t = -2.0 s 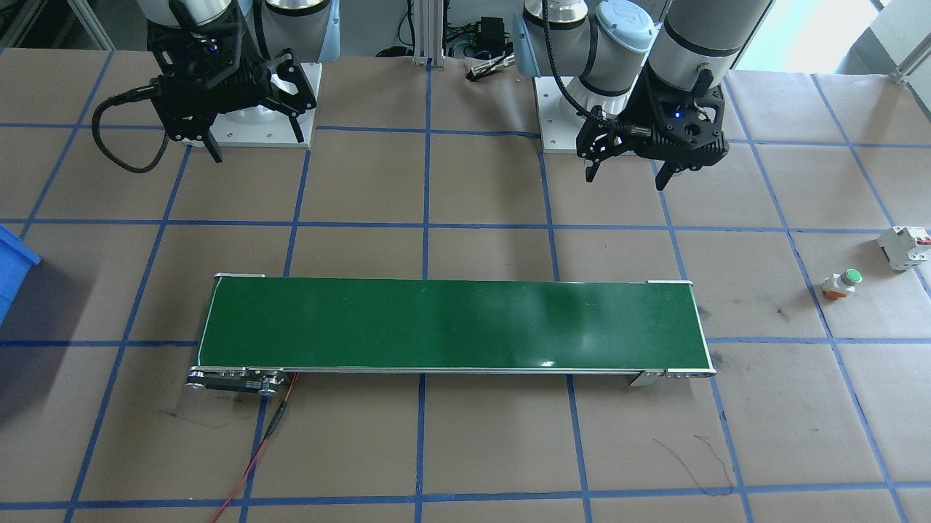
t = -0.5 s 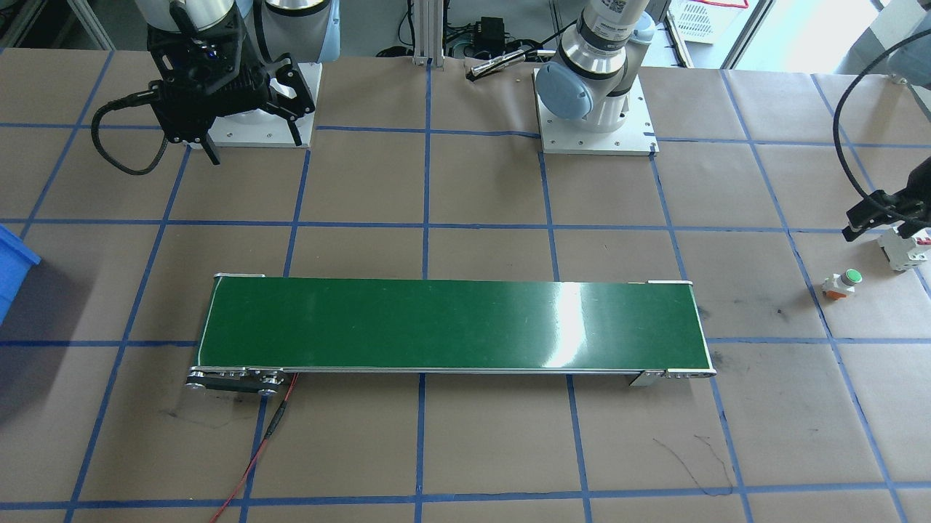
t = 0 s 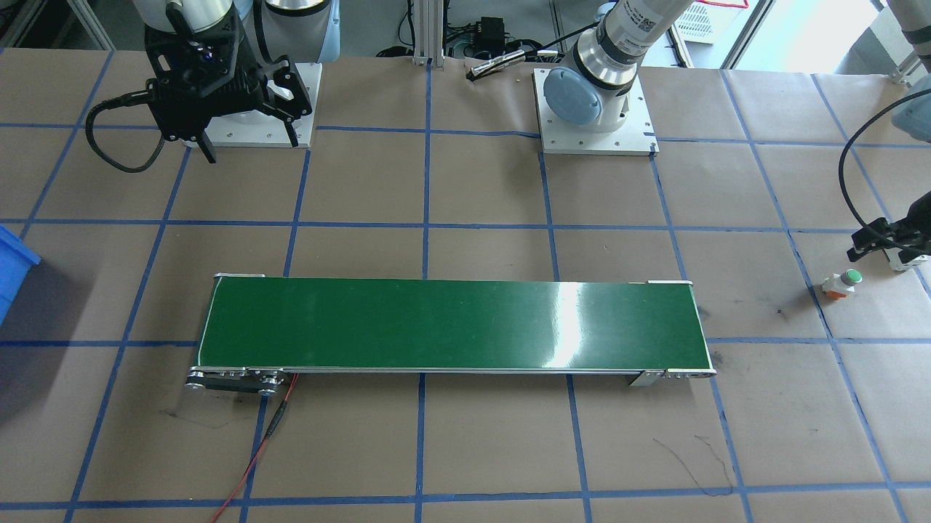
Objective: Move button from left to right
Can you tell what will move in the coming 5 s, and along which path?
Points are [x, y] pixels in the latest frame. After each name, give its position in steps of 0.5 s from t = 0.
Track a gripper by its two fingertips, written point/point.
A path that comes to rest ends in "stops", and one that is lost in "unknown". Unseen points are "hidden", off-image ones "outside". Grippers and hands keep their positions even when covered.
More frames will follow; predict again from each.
green-capped push button: [839, 285] [839, 285] [839, 285] [840, 284] [845, 276] [850, 267] [832, 265] [777, 277] [747, 292] [717, 307] [688, 319]
robot's left gripper: [901, 259]/[854, 258] [877, 274]/[832, 266] [863, 282]/[820, 270] [839, 291]/[839, 290] [840, 292]/[840, 292] [858, 284]/[858, 284] [827, 264]/[827, 264] [765, 283]/[765, 283] [727, 311]/[727, 311] [701, 328]/[701, 328] [708, 326]/[675, 324]
robot's right gripper: [292, 143]/[216, 158] [276, 139]/[197, 150] [274, 144]/[195, 155] [273, 145]/[194, 155] [273, 145]/[194, 156] [273, 146]/[194, 156] [273, 146]/[194, 157] [273, 146]/[194, 157] [274, 146]/[194, 157] [275, 147]/[196, 158] [280, 156]/[203, 168]

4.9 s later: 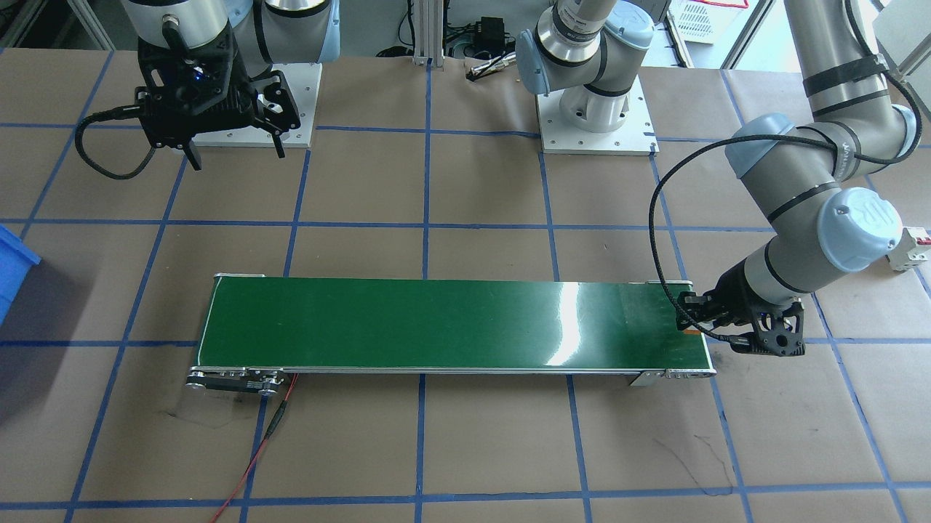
green-capped push button: [692, 320] [668, 318] [644, 316] [617, 315] [586, 314] [555, 314] [525, 313] [494, 312] [463, 312] [432, 312] [400, 312]
robot's left gripper: [695, 327]/[688, 327] [710, 317]/[660, 314] [684, 282]/[629, 278] [689, 237]/[628, 232] [696, 225]/[634, 221] [699, 226]/[637, 222] [699, 227]/[636, 223] [700, 225]/[637, 220] [705, 214]/[641, 210] stops
robot's right gripper: [279, 154]/[202, 165] [280, 160]/[203, 171] [278, 174]/[199, 185] [287, 207]/[212, 216] [300, 263]/[234, 267] [290, 282]/[232, 283] [295, 284]/[238, 286] [299, 285]/[243, 287] [303, 286]/[246, 285] stops

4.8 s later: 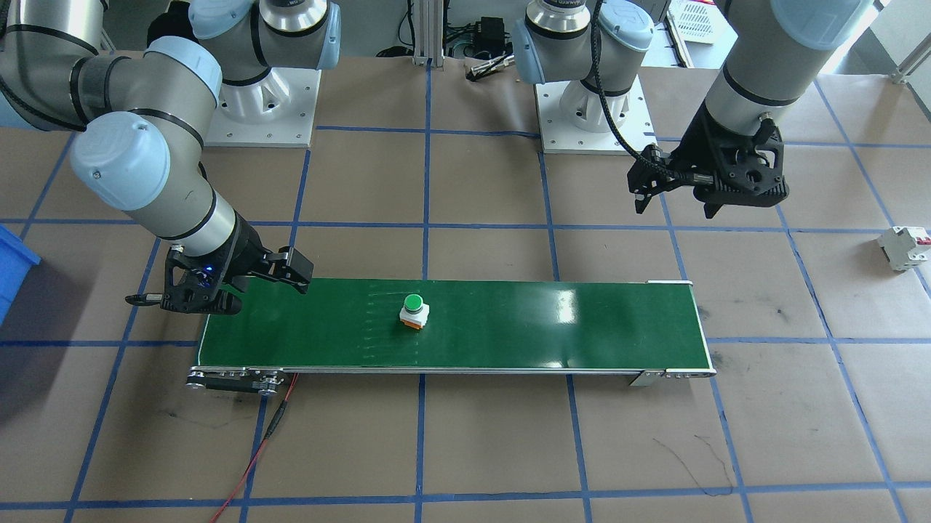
green-capped push button: [415, 312] [382, 312] [350, 312] [317, 313] [266, 325] hidden hidden hidden hidden hidden hidden
robot's right gripper: [304, 288]/[248, 287] [317, 291]/[262, 288] [340, 295]/[286, 291] [332, 305]/[311, 303] [288, 323]/[288, 323] [147, 333]/[147, 333] outside outside outside outside outside

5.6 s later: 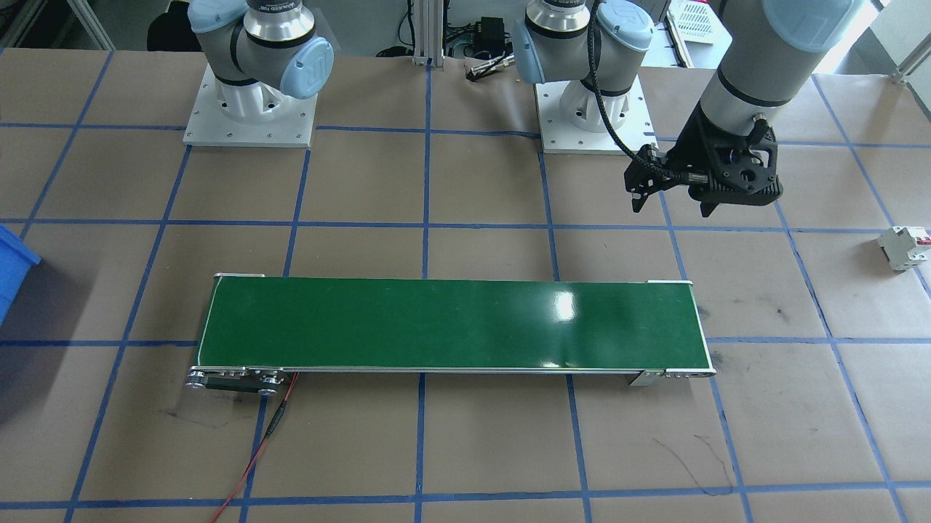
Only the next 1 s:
robot's right gripper: outside [184, 170]/[97, 180] [265, 173]/[182, 175]

